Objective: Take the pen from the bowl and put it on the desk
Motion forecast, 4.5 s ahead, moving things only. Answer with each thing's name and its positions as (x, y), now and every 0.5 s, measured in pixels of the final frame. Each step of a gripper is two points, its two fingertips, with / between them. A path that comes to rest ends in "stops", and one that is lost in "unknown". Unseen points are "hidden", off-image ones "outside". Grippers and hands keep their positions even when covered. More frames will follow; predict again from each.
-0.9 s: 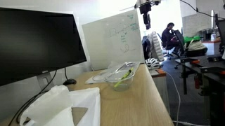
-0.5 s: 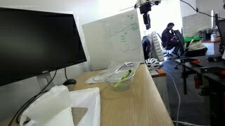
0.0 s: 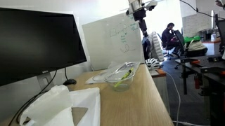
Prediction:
yellow highlighter pen: (124, 77) (124, 77) (124, 77) (124, 77) (124, 77) (123, 76) (119, 68) (125, 75) (135, 93) (144, 110)
black robot gripper: (144, 36)/(147, 36) (135, 47)/(140, 48) (129, 56)/(135, 57) (128, 63)/(133, 64) (126, 71)/(130, 73) (124, 75)/(127, 77) (121, 67)/(123, 69) (129, 75)/(131, 77) (139, 91)/(143, 93) (132, 70)/(140, 69)

